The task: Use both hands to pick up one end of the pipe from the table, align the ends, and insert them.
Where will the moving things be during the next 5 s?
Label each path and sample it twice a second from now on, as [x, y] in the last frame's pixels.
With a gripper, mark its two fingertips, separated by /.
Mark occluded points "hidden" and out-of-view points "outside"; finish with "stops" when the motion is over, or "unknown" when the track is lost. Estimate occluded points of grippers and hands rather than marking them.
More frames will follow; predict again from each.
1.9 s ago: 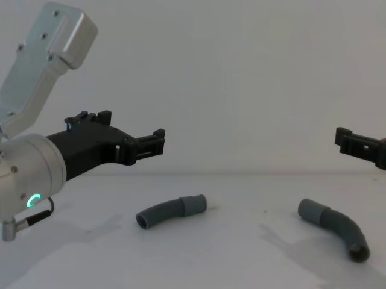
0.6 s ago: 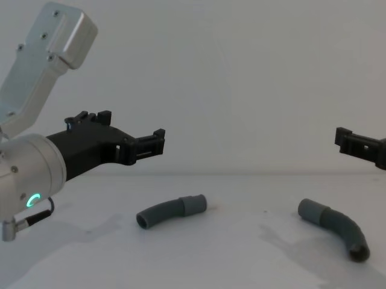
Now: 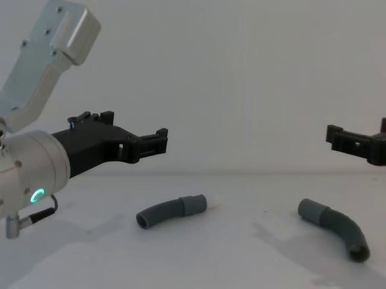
robot's left gripper: [113, 117]/[164, 136] [126, 131]/[174, 145] [132, 160]/[174, 176] [128, 178]/[164, 197] [125, 180]/[160, 201] [132, 181]/[166, 202] [148, 182]/[180, 202] [156, 186]/[185, 206] [162, 188]/[190, 207] [167, 189]/[194, 209] [168, 191]/[195, 212]
robot's right gripper: [329, 128]/[382, 119] [303, 127]/[350, 115] [297, 132]/[344, 120] [294, 147]/[339, 136] [292, 167]/[337, 155] [296, 186]/[339, 173] [302, 198]/[346, 185] [306, 205]/[349, 192] [307, 213]/[350, 201] [309, 217]/[352, 205] [310, 218]/[353, 206]

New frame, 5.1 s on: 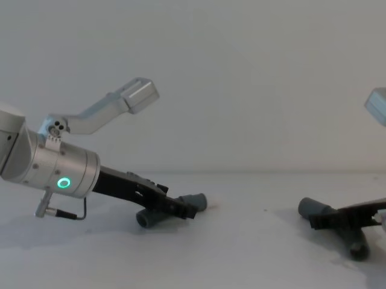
gray hose with white connector: [175, 209] [175, 209] [175, 209] [174, 208] [176, 204] [182, 188] [182, 164] [170, 138] [162, 120] [164, 118] [166, 122]
curved gray hose: [338, 225] [338, 225] [339, 224] [339, 222] [339, 216] [337, 193] [330, 163] [317, 154] [305, 166] [295, 163] [286, 151]
robot's left gripper: [167, 193]/[194, 213] [162, 200]/[190, 221] [166, 205]/[184, 219] [168, 209]/[177, 216] [169, 208]/[178, 215] [179, 188]/[186, 197] [181, 161]/[184, 172] [168, 132]/[168, 145] [163, 112]/[162, 125] [166, 114]/[165, 128] [168, 119]/[167, 133]
robot's right gripper: [310, 218]/[353, 206] [310, 217]/[353, 206] [319, 215]/[344, 208] [328, 213]/[337, 210] [328, 209]/[337, 206] [327, 179]/[333, 176] [317, 141]/[322, 138] [298, 137]/[302, 132] [285, 160]/[286, 154] [273, 152]/[275, 146] [265, 139]/[268, 134]

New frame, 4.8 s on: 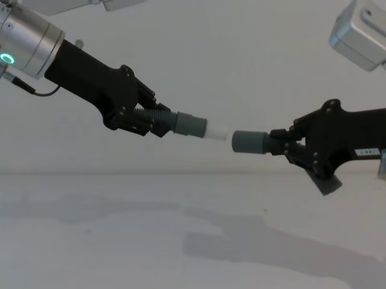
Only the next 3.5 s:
curved gray hose: [288, 153] [282, 148] [278, 145] [278, 143] [278, 142] [277, 143] [275, 144] [273, 144]
robot's left gripper: [168, 117]/[167, 131] [168, 120]/[167, 133] [174, 119]/[173, 132] [175, 121]/[174, 134] [168, 123]/[167, 135] [167, 120]/[165, 133] [170, 120]/[169, 133] [170, 124]/[169, 137]
robot's right gripper: [268, 142]/[270, 136] [263, 137]/[265, 131] [257, 133]/[260, 128] [257, 132]/[259, 127] [259, 129]/[261, 125] [256, 132]/[258, 128] [254, 132]/[256, 127] [252, 131]/[254, 126]

